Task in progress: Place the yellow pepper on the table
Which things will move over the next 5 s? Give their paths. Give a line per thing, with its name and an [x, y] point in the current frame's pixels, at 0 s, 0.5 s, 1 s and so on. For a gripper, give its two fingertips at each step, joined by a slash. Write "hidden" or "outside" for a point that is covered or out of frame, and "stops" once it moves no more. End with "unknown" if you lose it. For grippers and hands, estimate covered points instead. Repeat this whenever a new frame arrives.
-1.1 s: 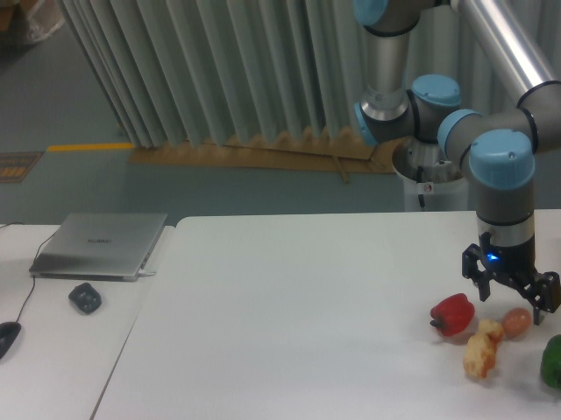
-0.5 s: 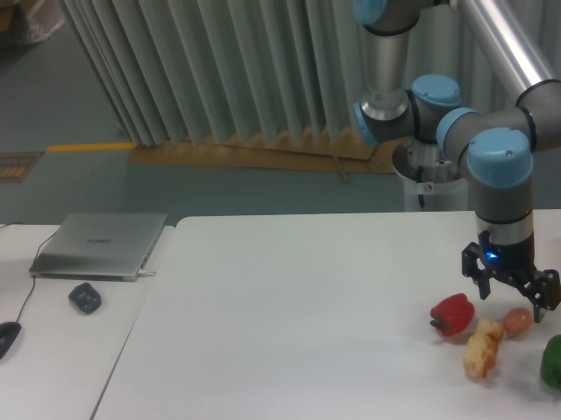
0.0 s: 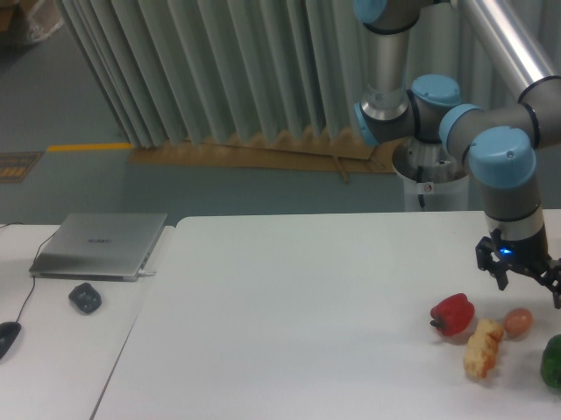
gripper: [559, 301]/[509, 285] outside/[541, 278] outside outside outside outside outside outside outside outside outside

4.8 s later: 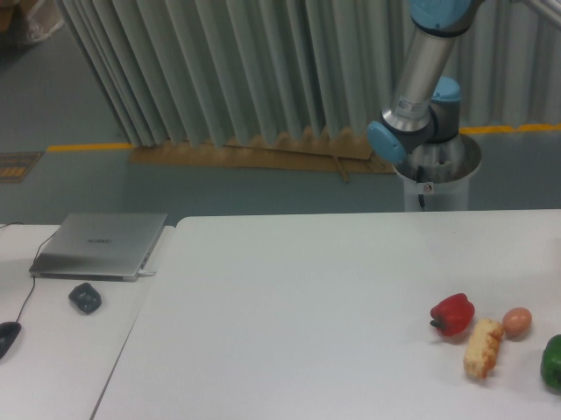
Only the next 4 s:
yellow bell pepper: hidden hidden hidden [526, 272] [508, 269] [480, 274] [469, 272] stops
gripper: outside outside outside [543, 276]/[517, 269] [528, 270]/[503, 263] [493, 280]/[469, 273] [502, 283]/[456, 270] [520, 280]/[471, 268] outside/[526, 237]

